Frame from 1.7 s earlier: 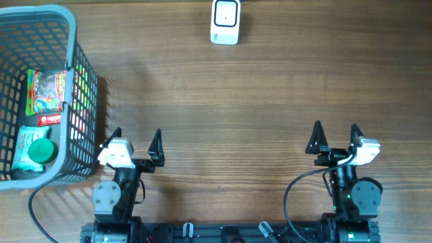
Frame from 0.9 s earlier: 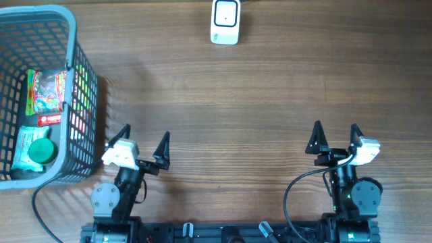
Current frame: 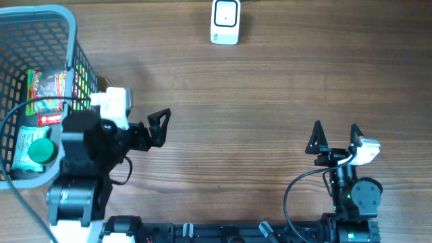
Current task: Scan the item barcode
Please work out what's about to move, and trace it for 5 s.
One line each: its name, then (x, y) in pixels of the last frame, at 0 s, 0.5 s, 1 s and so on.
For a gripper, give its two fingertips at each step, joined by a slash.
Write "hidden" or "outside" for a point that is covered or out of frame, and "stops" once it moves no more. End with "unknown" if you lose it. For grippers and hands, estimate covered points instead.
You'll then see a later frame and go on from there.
robot's left gripper: (133, 108)/(168, 112) (101, 86)/(141, 78) (13, 111)/(42, 74) (3, 121)/(22, 79) outside/(20, 88) (12, 145)/(31, 109) (42, 160)/(58, 127) (36, 163)/(51, 129) (27, 172)/(39, 136) (43, 172)/(53, 138) (58, 168)/(64, 150)

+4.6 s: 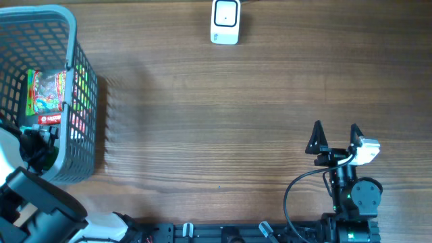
green-lidded jar: (47, 156) hidden hidden hidden hidden hidden (254, 97) stops
robot's left gripper: (48, 173)/(58, 140) (49, 162)/(55, 144) (14, 35)/(27, 12) (192, 77)/(206, 64) (247, 114)/(251, 94) (260, 108)/(268, 76) (95, 67)/(118, 21) (5, 130)/(3, 86) (79, 146)/(81, 115) (79, 141)/(81, 109) (57, 119)/(59, 103)

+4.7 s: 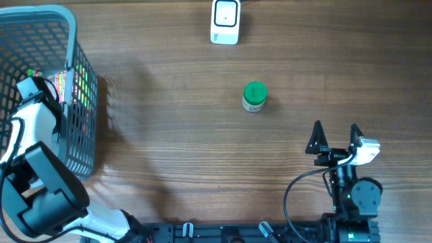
small red and white pack: (78, 122) hidden hidden (204, 121) (202, 125) stops
teal wipes packet: hidden hidden (30, 148) (30, 148) (30, 148) (30, 148) (30, 148) (32, 144) (35, 137) (38, 130) (38, 130)
red Nescafe stick sachet: (63, 117) (63, 117) (63, 117) (63, 117) (63, 117) (63, 117) (63, 117) (66, 119) (70, 121) (74, 124) (74, 124)
robot's left gripper: (83, 136)/(86, 117) outside (172, 92)/(188, 83) (195, 131)/(221, 119) (134, 43)/(177, 28) (17, 115)/(21, 70) (30, 145)/(24, 114) (45, 146)/(41, 120) (48, 145)/(48, 145) outside (12, 128)/(33, 101)

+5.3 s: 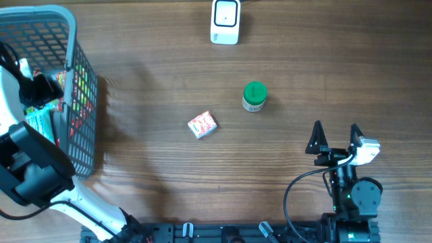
teal wipes packet: (38, 130) (38, 130) (38, 130) (38, 130) (38, 130) hidden hidden (80, 69) (181, 109) (180, 118) (180, 118)
robot's left gripper: (30, 110)/(62, 96) (24, 120)/(58, 106) outside (4, 131)/(35, 108) (16, 137)/(47, 120) (32, 137)/(49, 127) outside (135, 68)/(149, 69) (176, 114)/(187, 114) (152, 81)/(187, 75) (29, 104)/(45, 59)

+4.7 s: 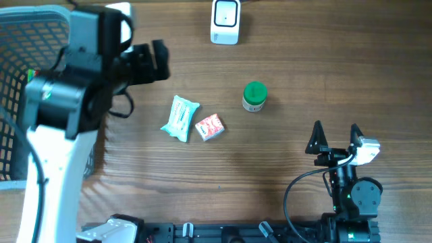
red Nescafe stick sachet: hidden (74, 124) (74, 124) (74, 124) (43, 105) (16, 79) (107, 83) (213, 103) stops
robot's left gripper: (116, 59)/(160, 53) (39, 132)/(22, 91) (62, 130)/(48, 103) (77, 140)/(72, 115) (80, 133)/(80, 133) outside (153, 65)/(154, 65) (228, 104)/(228, 104) (211, 97)/(215, 96) (35, 52)/(73, 23) (17, 104)/(20, 67)

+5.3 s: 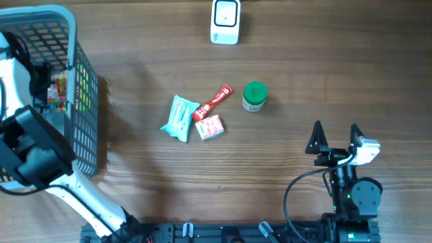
colourful Haribo candy bag: (58, 91) (56, 90) (22, 62) (194, 42) (240, 71) (286, 100) (295, 107) stops
robot's left gripper: (46, 109)/(48, 79) (62, 102)/(64, 89) (8, 63)/(8, 63) (194, 46)/(195, 46) (293, 65)/(293, 65) (294, 95)/(312, 95) (291, 74)/(310, 73) outside outside outside/(48, 53) (9, 133)/(65, 114)
robot's right gripper: (318, 122)/(352, 124) (318, 122)/(352, 124) (318, 122)/(352, 124) (318, 122)/(352, 124) (318, 122)/(352, 124) (318, 122)/(352, 124) (318, 122)/(352, 124) (318, 122)/(352, 124) (318, 122)/(352, 124) (318, 121)/(352, 124) (291, 134)/(301, 133)

